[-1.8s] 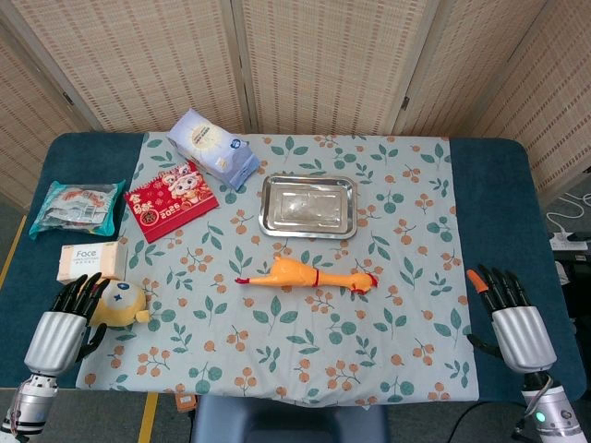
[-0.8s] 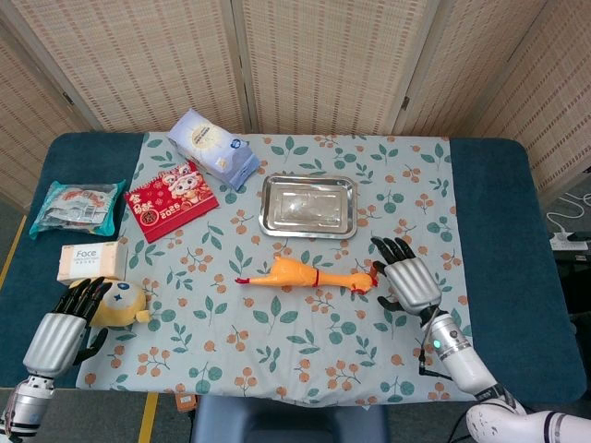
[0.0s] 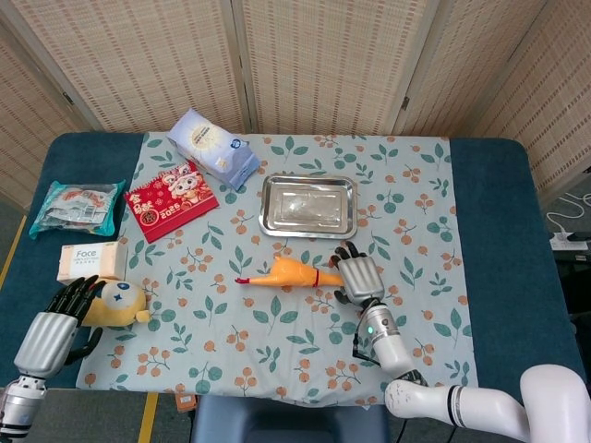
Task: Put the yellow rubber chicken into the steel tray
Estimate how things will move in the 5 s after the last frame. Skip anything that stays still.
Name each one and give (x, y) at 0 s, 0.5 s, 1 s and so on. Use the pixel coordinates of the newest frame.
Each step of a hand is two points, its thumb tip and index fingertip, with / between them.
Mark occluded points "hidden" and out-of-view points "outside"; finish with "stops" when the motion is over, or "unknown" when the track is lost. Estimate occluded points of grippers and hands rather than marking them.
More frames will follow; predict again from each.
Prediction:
yellow rubber chicken: (306, 276) (306, 276) (306, 279) (304, 277) (298, 265) (290, 261) (283, 263) (274, 261) (258, 261) stops
left robot hand: (101, 329)/(105, 281) (96, 327)/(99, 281) (93, 326)/(95, 279) (91, 325)/(94, 277) (96, 319)/(100, 272) (138, 303)/(149, 257) (197, 292)/(216, 249) (237, 284)/(258, 242) (253, 275)/(273, 231) (251, 273)/(271, 234) (246, 269)/(260, 236)
right robot hand: (336, 293)/(331, 260) (331, 292)/(327, 263) (331, 294)/(327, 267) (329, 291)/(327, 266) (326, 279)/(326, 257) (319, 274)/(321, 252) (311, 275)/(313, 252) (298, 273)/(302, 252) (282, 276)/(285, 254) (281, 276)/(284, 255) (285, 269)/(290, 249)

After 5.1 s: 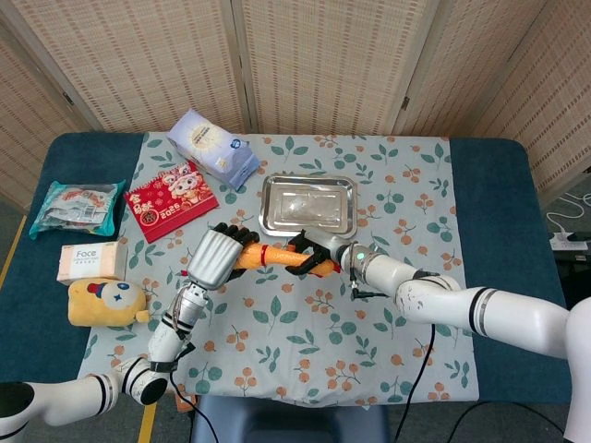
yellow rubber chicken: (256, 257) (255, 262) (257, 261) (260, 260) (262, 258) (263, 260) (266, 262) (276, 267) (295, 267) (313, 230) (317, 209)
left robot hand: (245, 269)/(258, 236) (244, 274)/(260, 241) (246, 274)/(265, 232) (246, 271)/(263, 225) (246, 267)/(262, 232) (247, 270)/(261, 239) (248, 275)/(262, 235) (238, 280)/(252, 231) (191, 286)/(201, 235) (164, 288)/(172, 236) (169, 280)/(176, 231)
right robot hand: (286, 268)/(291, 248) (288, 270)/(292, 250) (290, 269)/(293, 250) (291, 270)/(294, 251) (293, 273)/(297, 252) (294, 273)/(298, 252) (297, 274)/(300, 254) (305, 279)/(309, 259) (325, 279)/(328, 260) (342, 246)/(346, 226) (342, 225)/(347, 205)

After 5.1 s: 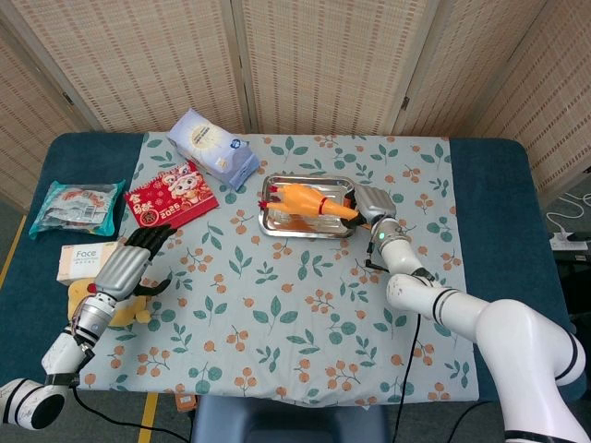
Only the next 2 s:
left robot hand: (170, 279)/(176, 230) (171, 276)/(177, 227) (175, 278)/(182, 227) (129, 302)/(133, 249) (56, 332)/(46, 280)
right robot hand: (342, 221)/(347, 200) (338, 224)/(339, 178) (354, 229)/(352, 173) (404, 265)/(397, 200) (486, 337)/(488, 268)

